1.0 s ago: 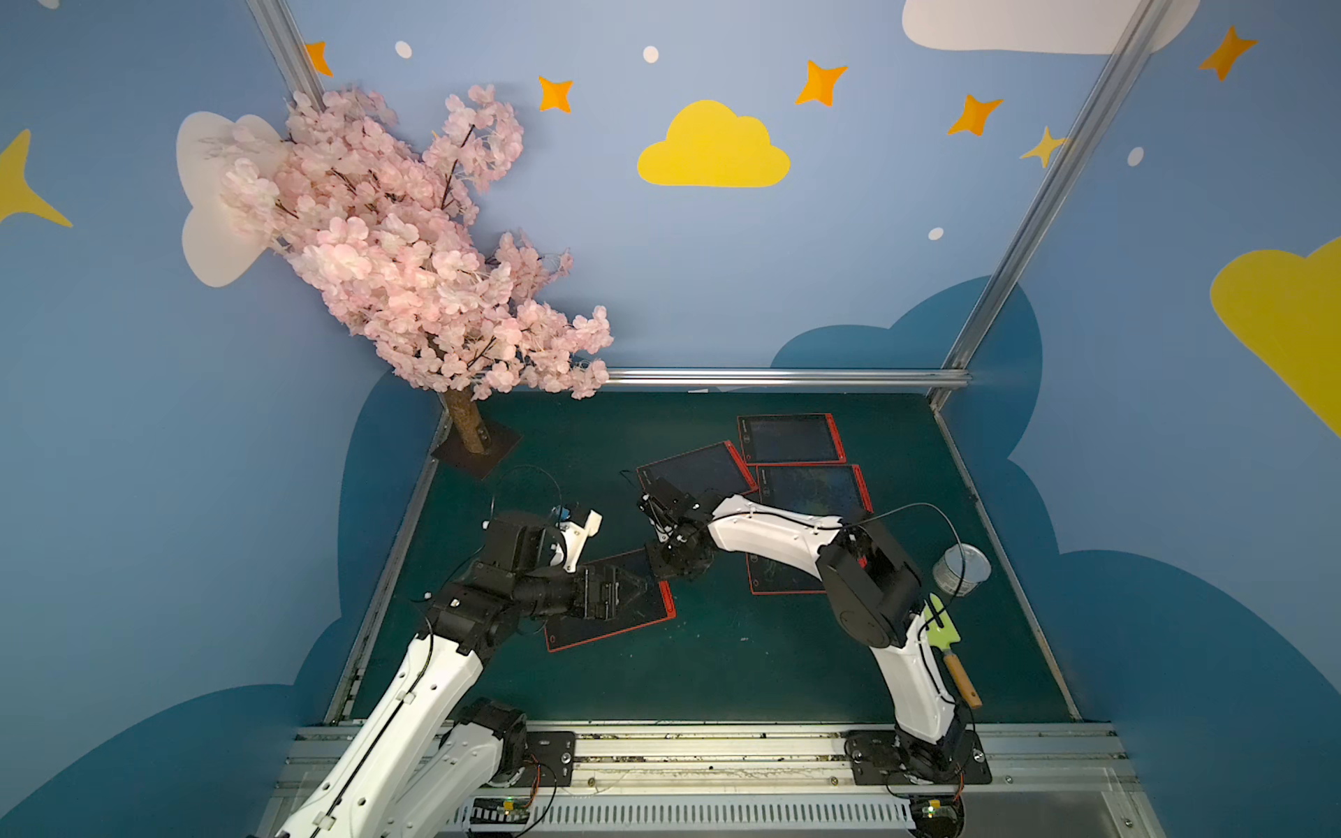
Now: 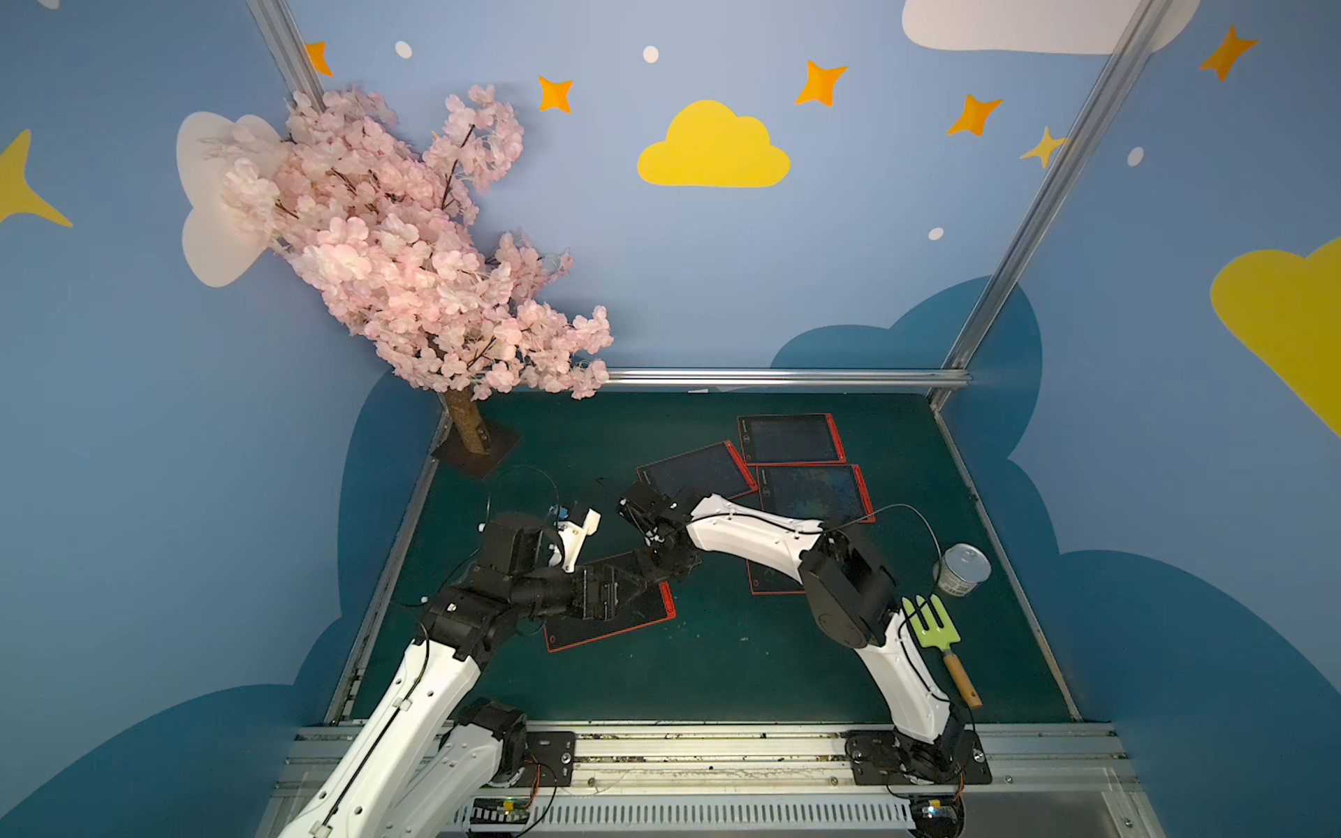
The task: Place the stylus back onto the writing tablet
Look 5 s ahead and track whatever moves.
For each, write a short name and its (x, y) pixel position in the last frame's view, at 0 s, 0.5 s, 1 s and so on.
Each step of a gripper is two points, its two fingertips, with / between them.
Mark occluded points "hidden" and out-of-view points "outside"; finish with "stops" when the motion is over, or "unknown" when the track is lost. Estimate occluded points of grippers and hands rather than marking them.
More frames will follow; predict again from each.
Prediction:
red-framed writing tablet: (608, 597) (608, 597) (608, 597) (608, 597) (608, 597) (608, 597) (616, 594) (618, 593) (618, 593) (647, 585) (682, 576)
left gripper: (641, 595)/(639, 578) (639, 593)/(637, 576) (601, 595)/(599, 578) (582, 605)/(586, 587) (574, 610)/(584, 592) (576, 603)/(586, 586) (585, 598)/(598, 578) (591, 593)/(607, 575) (599, 591)/(616, 574) (624, 586)/(637, 568) (652, 579)/(660, 561)
right gripper: (658, 580)/(675, 576) (666, 589)/(683, 585) (694, 593)/(689, 576) (691, 597)/(686, 582) (691, 598)/(687, 581) (695, 595)/(691, 579) (694, 598)/(690, 582) (679, 617)/(674, 603) (668, 633)/(662, 621) stops

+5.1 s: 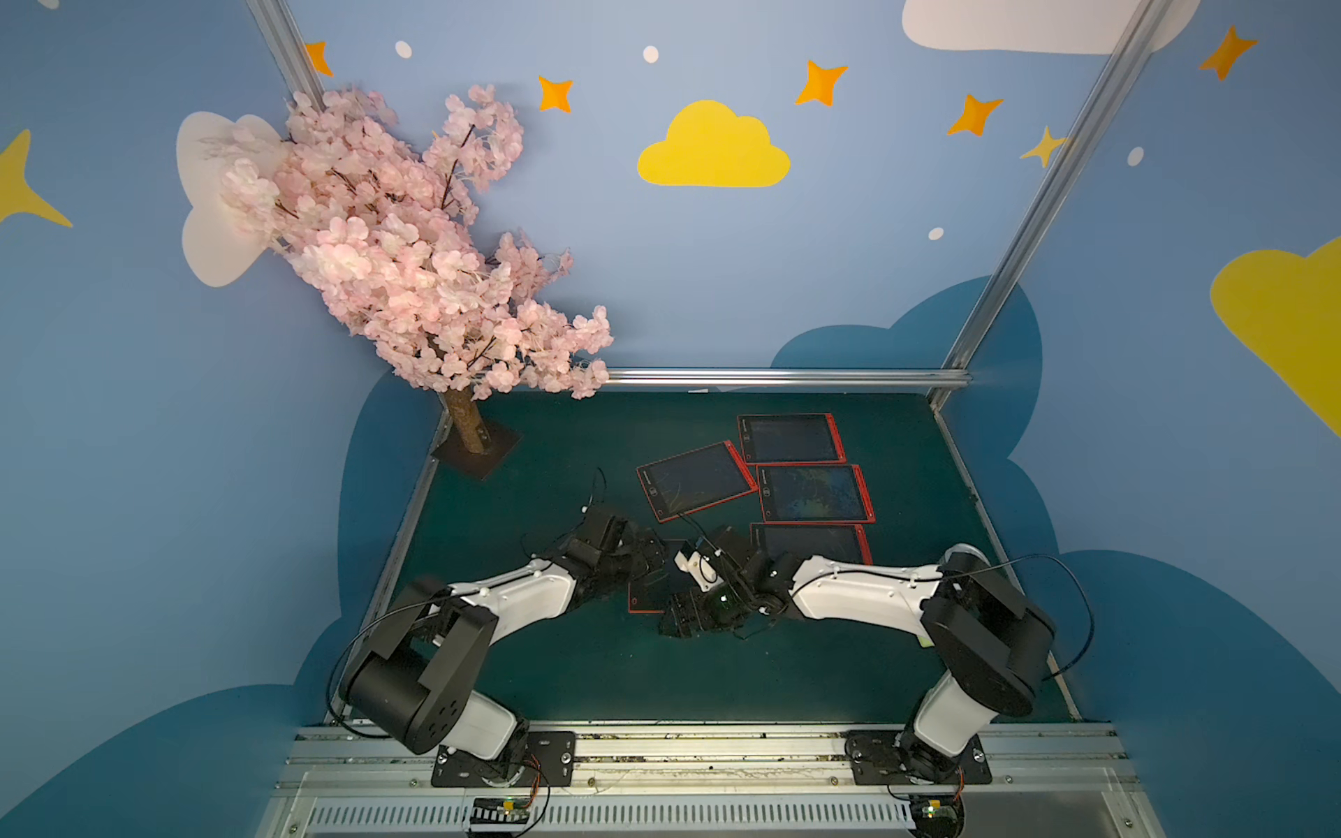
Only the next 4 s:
left gripper: (658, 578)/(664, 559) (668, 574)/(670, 555) (656, 561)/(654, 545) (656, 568)/(656, 551) (648, 565)/(648, 546) (624, 560)/(626, 535) (581, 552)/(581, 529) stops
right gripper: (666, 635)/(660, 622) (675, 631)/(668, 616) (670, 608)/(666, 593) (681, 603)/(675, 591) (741, 572)/(739, 551) (806, 560)/(806, 537) (862, 542)/(864, 521) (850, 547)/(851, 526) (844, 541)/(844, 521)

